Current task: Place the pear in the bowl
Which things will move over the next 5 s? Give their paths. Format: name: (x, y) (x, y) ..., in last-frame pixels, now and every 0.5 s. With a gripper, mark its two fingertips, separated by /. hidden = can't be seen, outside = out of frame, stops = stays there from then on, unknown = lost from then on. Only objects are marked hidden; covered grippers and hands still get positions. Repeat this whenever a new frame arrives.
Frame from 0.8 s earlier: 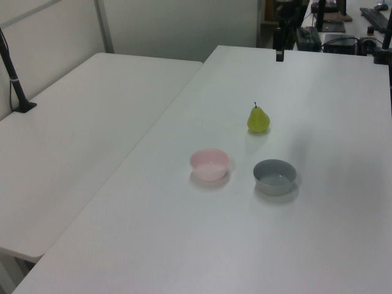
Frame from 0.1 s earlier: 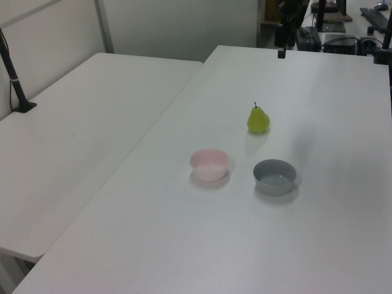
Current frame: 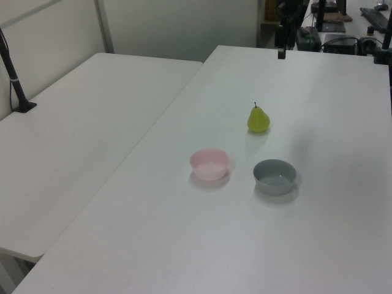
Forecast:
green pear: (258, 120) (258, 120) (258, 120) (258, 120) (257, 113) (255, 91) (239, 98) (218, 121) (212, 144) (212, 156) (211, 158)
gripper: (291, 47)/(282, 59) (278, 74)/(270, 87) (266, 98)/(259, 113) (262, 112)/(257, 128) (262, 112)/(258, 125) (260, 82)/(254, 94) (249, 88)/(244, 100) (222, 116)/(216, 129) (216, 139)/(211, 153) (218, 146)/(212, 162) (214, 129)/(207, 148)

